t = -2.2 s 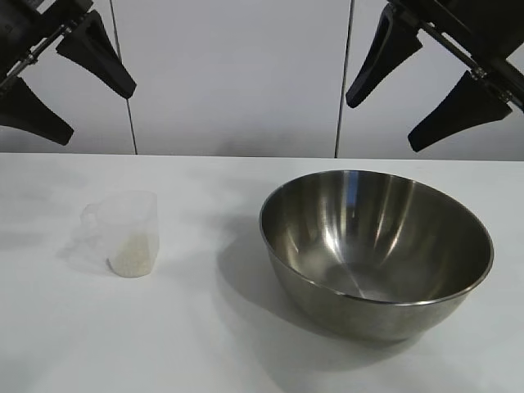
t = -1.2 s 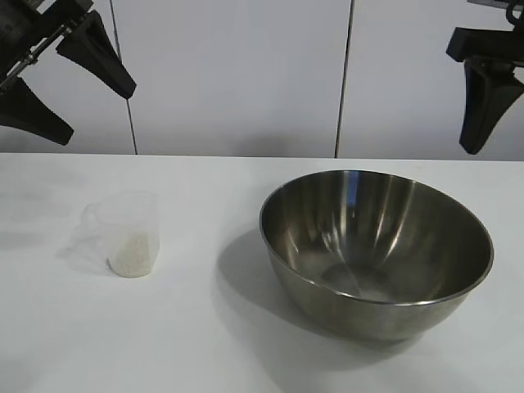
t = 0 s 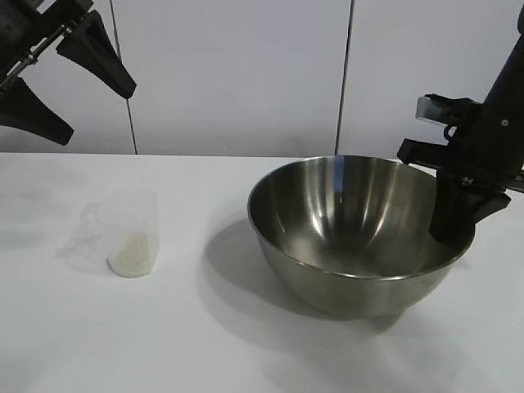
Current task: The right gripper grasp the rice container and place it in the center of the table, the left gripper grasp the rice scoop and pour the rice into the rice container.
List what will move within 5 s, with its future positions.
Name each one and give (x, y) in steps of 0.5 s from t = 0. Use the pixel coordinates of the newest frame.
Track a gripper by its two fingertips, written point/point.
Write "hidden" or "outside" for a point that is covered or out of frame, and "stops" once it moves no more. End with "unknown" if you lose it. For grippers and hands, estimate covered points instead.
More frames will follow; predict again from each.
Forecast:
stainless steel bowl: (361, 235) (324, 210) (257, 216) (259, 246) stops
right gripper: (436, 237)/(446, 238) (402, 214)/(413, 216) (342, 222)/(353, 226) (339, 227)/(368, 235) (375, 143)/(440, 159) (490, 75)/(522, 88) outside outside outside outside outside

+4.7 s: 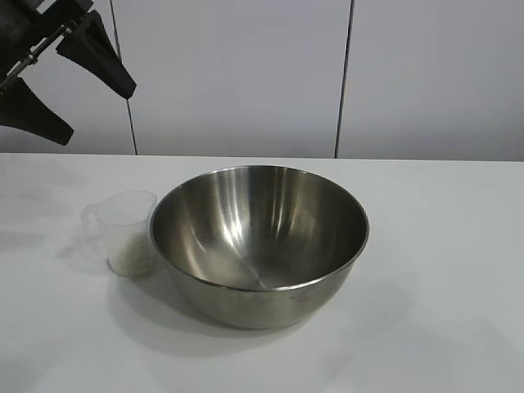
left gripper: (131, 93)/(68, 139) (131, 93)/(68, 139) (130, 81)/(67, 124) outside outside outside outside outside (0, 119)/(6, 146) (0, 190)/(25, 214) (0, 245)/(52, 271)

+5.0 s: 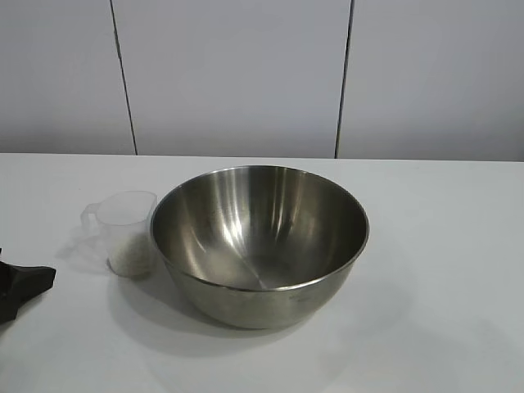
clear plastic measuring cup: (125, 233) (125, 233) (124, 233) (125, 233) (119, 231) (109, 228) (108, 152) (182, 134) (219, 173) (214, 169) (214, 161)
left gripper: (0, 250)/(54, 276) (36, 234)/(85, 258) (76, 230)/(95, 240) (93, 232)/(100, 236) (90, 224)/(96, 228) (83, 212)/(89, 216) (83, 128)/(88, 133) (170, 91)/(173, 98) (229, 120)/(232, 129) (246, 112)/(248, 120) (246, 105)/(248, 112)

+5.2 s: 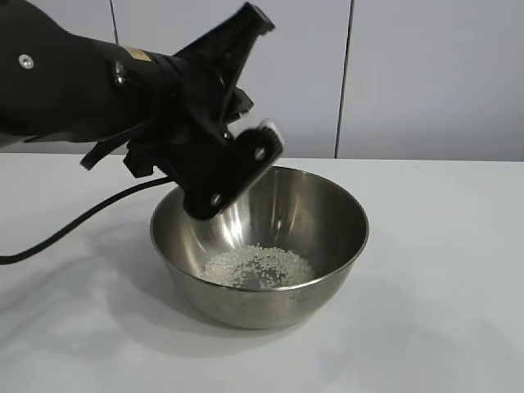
clear plastic measuring cup: (214, 158) (155, 98) (80, 101) (66, 205) (72, 256) (75, 258) stops
left gripper: (246, 102)/(248, 110) (144, 65)/(148, 71) (46, 90)/(52, 96) (33, 196)/(39, 201) (29, 241)/(41, 253) (10, 241)/(35, 265) (0, 242)/(2, 269) outside outside outside outside

